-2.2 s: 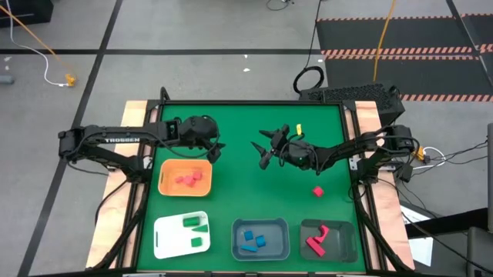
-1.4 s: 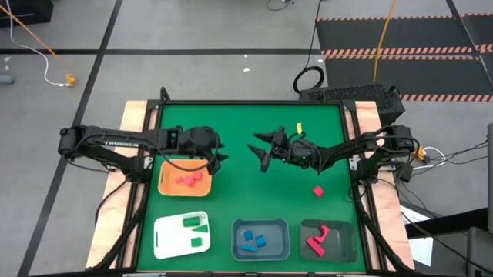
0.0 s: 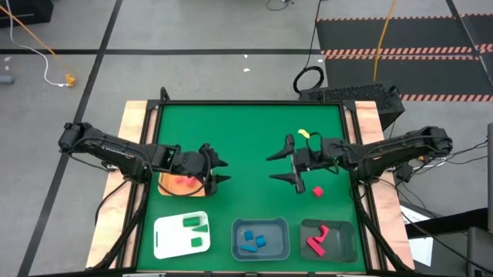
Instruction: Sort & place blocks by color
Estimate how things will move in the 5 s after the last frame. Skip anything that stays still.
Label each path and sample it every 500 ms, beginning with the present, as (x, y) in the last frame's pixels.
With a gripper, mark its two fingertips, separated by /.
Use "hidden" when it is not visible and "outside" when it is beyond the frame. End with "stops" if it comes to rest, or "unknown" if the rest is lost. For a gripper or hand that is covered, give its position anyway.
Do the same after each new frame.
small red block: (317, 191) (317, 191) (317, 191) (317, 191) hidden hidden hidden (300, 213) (313, 229) (313, 229) (308, 229)
robot's right gripper: (270, 173)/(267, 158) (268, 166)/(268, 152) (285, 162)/(291, 154) (307, 184)/(317, 181) (311, 195)/(321, 191) (315, 195)/(319, 193) (303, 191)/(307, 188) (302, 219)/(301, 215) (316, 236)/(316, 232) (316, 236)/(317, 232) (318, 235)/(321, 231)

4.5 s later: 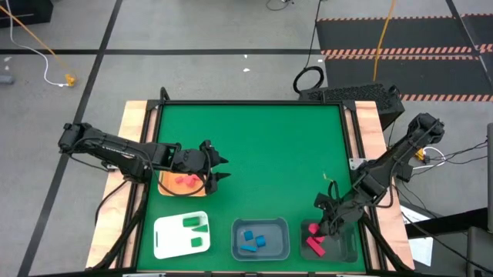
robot's left gripper: (228, 162)/(230, 174) (227, 162)/(230, 174) (220, 156)/(222, 169) (183, 121)/(188, 132) (164, 114)/(170, 124) (189, 131)/(194, 140) (198, 144)/(199, 155) stops
robot's right gripper: (316, 236)/(317, 232) (318, 235)/(321, 231) (308, 221)/(307, 214) (297, 173)/(298, 165) (291, 154)/(293, 147) (293, 153)/(294, 146) (292, 154)/(294, 147) (295, 157)/(297, 151) stops

